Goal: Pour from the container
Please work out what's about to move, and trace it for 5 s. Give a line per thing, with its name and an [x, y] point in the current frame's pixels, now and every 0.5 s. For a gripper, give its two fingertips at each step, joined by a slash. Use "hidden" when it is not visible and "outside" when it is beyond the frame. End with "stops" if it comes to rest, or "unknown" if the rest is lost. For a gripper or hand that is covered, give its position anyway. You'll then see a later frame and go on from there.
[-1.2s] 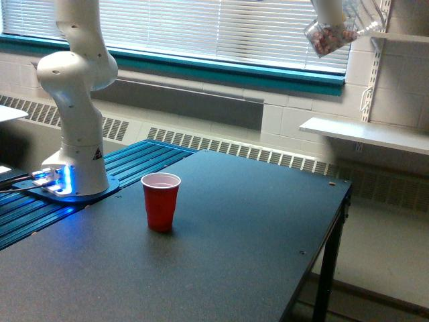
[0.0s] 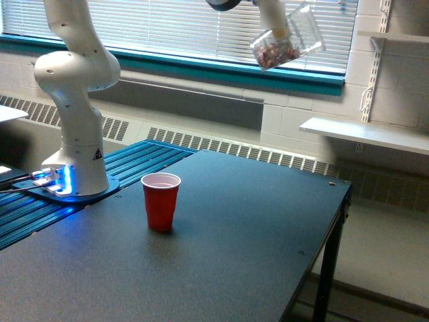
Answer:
clear plastic cup with beans: [288, 39] [263, 52] [235, 65] [208, 81] [184, 101] [162, 117] [152, 120] [147, 124] [141, 130] [137, 134] [135, 135]
gripper: [284, 49]/[284, 51] [260, 63]/[260, 63] [234, 72]/[234, 73] [207, 90]/[207, 90] [179, 114]/[179, 115] [162, 123]/[162, 123] [152, 124]/[152, 124] [147, 128]/[147, 128] [142, 135]/[142, 135] [135, 140]/[135, 140] [135, 140]/[135, 140]

